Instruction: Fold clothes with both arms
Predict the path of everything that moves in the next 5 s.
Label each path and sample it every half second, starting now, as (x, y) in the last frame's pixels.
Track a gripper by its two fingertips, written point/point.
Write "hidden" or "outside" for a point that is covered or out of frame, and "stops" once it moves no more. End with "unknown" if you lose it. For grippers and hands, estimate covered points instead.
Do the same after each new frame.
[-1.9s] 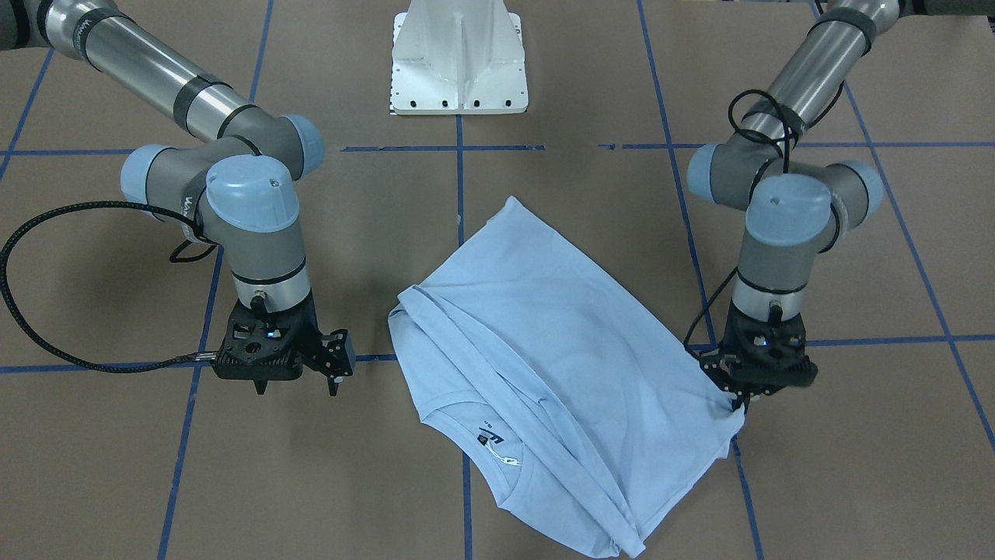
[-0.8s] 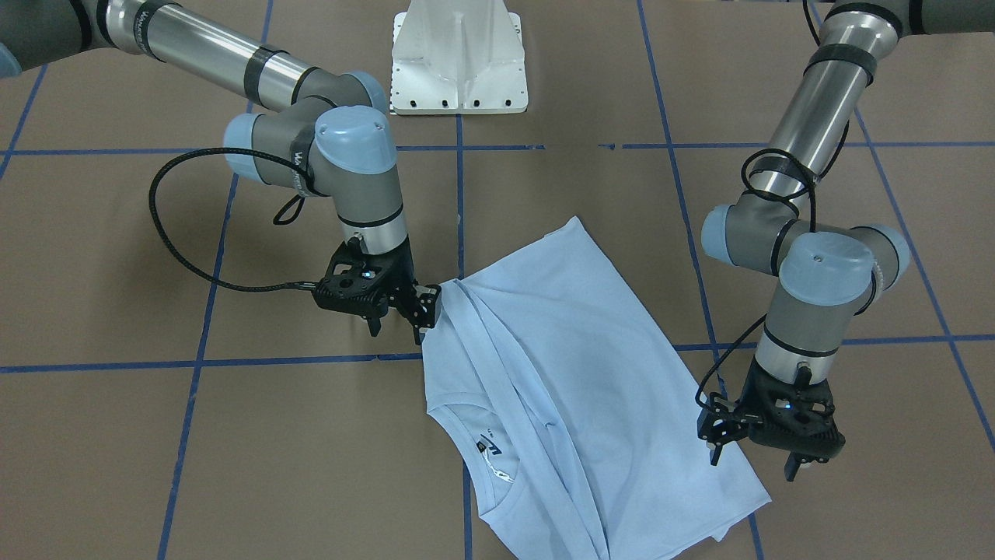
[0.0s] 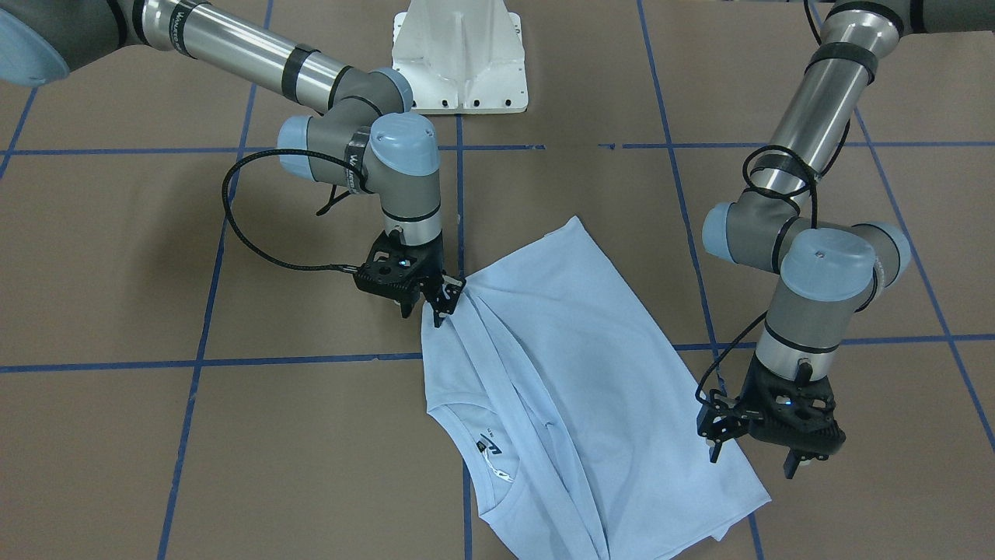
light blue T-shirt: (577, 400) (577, 400) (577, 400) (507, 350) (474, 324) (462, 312) (454, 303) stops
robot's left gripper: (784, 474)/(715, 458) (786, 473)/(717, 458) (785, 473)/(716, 458) (784, 473)/(715, 458) (781, 473)/(712, 457) (775, 471)/(706, 455) (762, 449)/(695, 431) (761, 444)/(695, 426) (760, 443)/(694, 425) (757, 442)/(692, 424) (746, 437)/(682, 420)
robot's right gripper: (438, 325)/(408, 317) (437, 321)/(421, 316) (426, 315)/(426, 315) (384, 238)/(384, 238) (355, 178)/(355, 178) (383, 182)/(353, 179) (428, 229)/(374, 228) (433, 257)/(403, 257) (432, 265)/(412, 265) (414, 270)/(414, 270) (367, 279)/(367, 279)

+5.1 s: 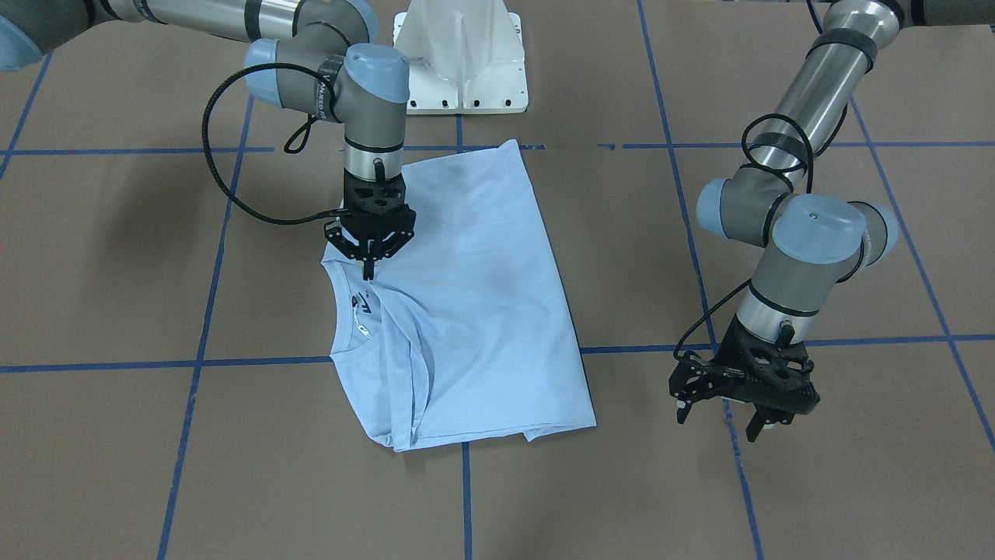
robot's left gripper: (745, 437)/(681, 420) (744, 434)/(681, 418) (743, 434)/(680, 417) (742, 433)/(679, 416) (744, 432)/(681, 416) (745, 432)/(682, 415) (745, 432)/(682, 415) (745, 432)/(682, 416) (745, 432)/(682, 416) (736, 428)/(674, 411) (644, 327)/(591, 310)
robot's right gripper: (361, 278)/(361, 278) (357, 277)/(348, 278) (401, 296)/(346, 300) (431, 367)/(374, 374) (416, 386)/(378, 390) (411, 385)/(378, 388) (393, 388)/(393, 388) (382, 389)/(382, 389) (356, 381)/(356, 381) (367, 383)/(339, 385) (358, 340)/(298, 346)

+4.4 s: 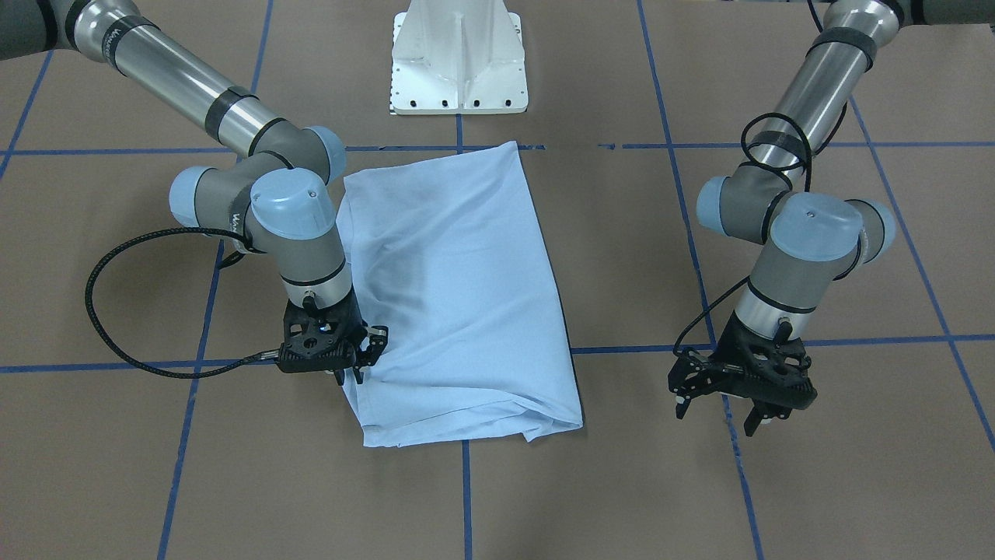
robot's left gripper: (743, 431)/(680, 414) (668, 361)/(612, 345) (593, 230)/(548, 214) (559, 169)/(521, 160) (528, 149)/(503, 147) (513, 145)/(491, 143) (514, 149)/(492, 148) (517, 152)/(493, 151) (517, 153)/(494, 152) (512, 155)/(498, 155) (504, 155)/(499, 154)
robot's right gripper: (362, 381)/(343, 383) (369, 354)/(312, 361) (327, 283)/(273, 284) (332, 225)/(285, 223) (335, 220)/(289, 219) (336, 220)/(290, 218) (339, 219)/(292, 218) (341, 219)/(295, 217) (341, 219)/(295, 217) (343, 218)/(296, 217) (348, 216)/(304, 214)

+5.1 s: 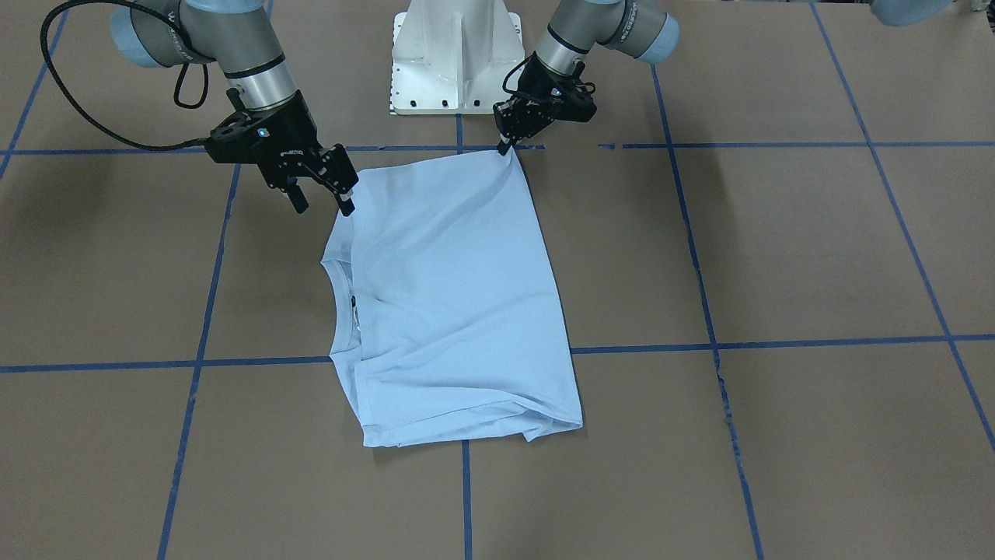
light blue T-shirt: (449, 302) (449, 302) (449, 302) (449, 302) (449, 302) (449, 302) (449, 302) (449, 302) (449, 302) (446, 280) (441, 236)
robot's left gripper: (502, 154)/(500, 154) (501, 155)/(500, 155) (500, 154)/(499, 154) (500, 153)/(499, 153) (500, 154)/(499, 154) (500, 153)/(499, 153) (500, 153)/(499, 153) (500, 153)/(499, 153) (499, 153)/(498, 152) (497, 147)/(496, 147) (495, 81)/(494, 81)
robot's right gripper: (349, 215)/(306, 212) (357, 204)/(329, 197) (359, 191)/(330, 182) (374, 198)/(345, 189) (366, 200)/(340, 191) (365, 201)/(339, 192) (364, 201)/(338, 192) (363, 201)/(340, 194) (354, 200)/(351, 199) (359, 193)/(358, 192) (352, 126)/(351, 125)

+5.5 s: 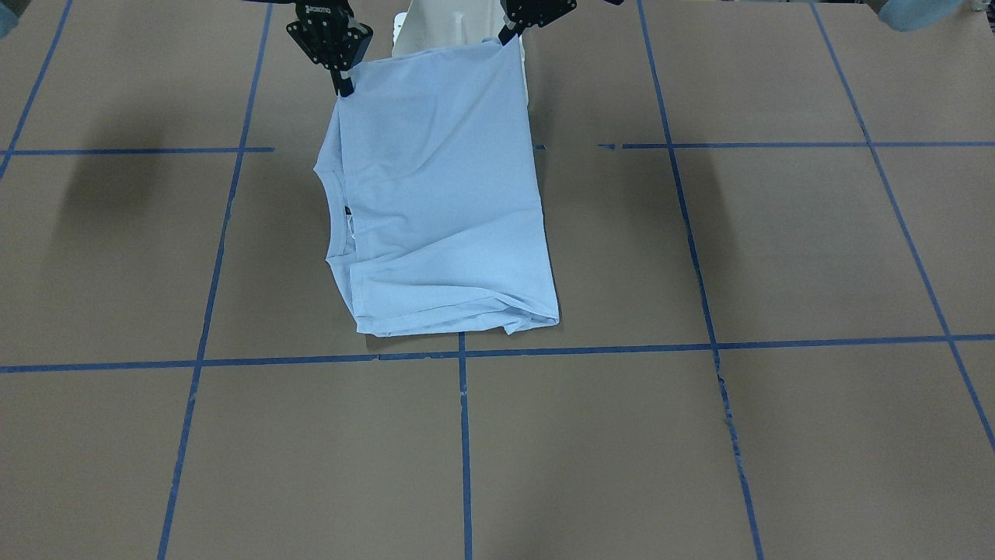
light blue T-shirt: (438, 198) (443, 231) (445, 256) (447, 271) (447, 279) stops
robot's left gripper: (505, 47)/(503, 47) (514, 138)/(512, 138) (535, 230)/(534, 230) (547, 296)/(545, 296) (554, 309)/(553, 309) (566, 310)/(537, 309) (582, 306)/(528, 301) stops
robot's right gripper: (347, 98)/(346, 98) (366, 170)/(365, 170) (375, 264)/(374, 263) (375, 322)/(374, 321) (370, 330)/(368, 330) (392, 328)/(356, 320) (436, 285)/(378, 284) (435, 288)/(379, 290) (422, 316)/(365, 316) (387, 378)/(326, 375) (365, 413)/(297, 414)

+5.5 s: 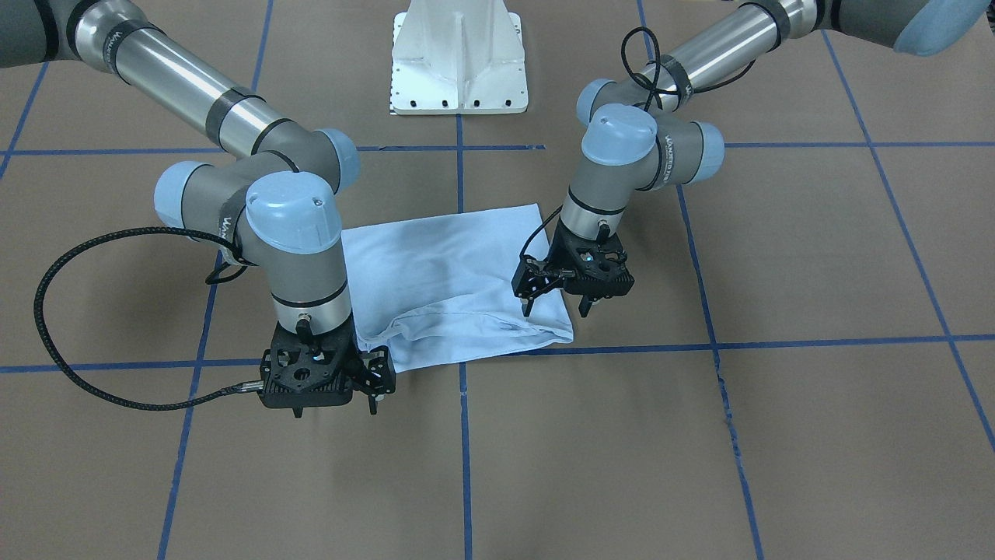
light blue T-shirt: (448, 286) (448, 286) (448, 286) (447, 287) (447, 289) (446, 289) (446, 289) (441, 294) (435, 301) (428, 308) (428, 308)
robot's left gripper: (579, 315)/(527, 313) (569, 314)/(517, 313) (561, 311)/(510, 309) (584, 337)/(531, 339) (620, 362)/(564, 364) (622, 353)/(564, 349) (621, 352)/(563, 348) (620, 352)/(563, 348) (620, 352)/(563, 347) (620, 349)/(562, 344) (675, 308)/(613, 296)
robot's right gripper: (371, 410)/(303, 413) (371, 409)/(303, 412) (371, 408)/(303, 412) (372, 408)/(304, 411) (402, 382)/(337, 383) (427, 354)/(376, 351) (407, 352)/(377, 350) (384, 361)/(382, 361) (357, 378)/(355, 378) (360, 388)/(321, 387) (273, 388)/(202, 396)

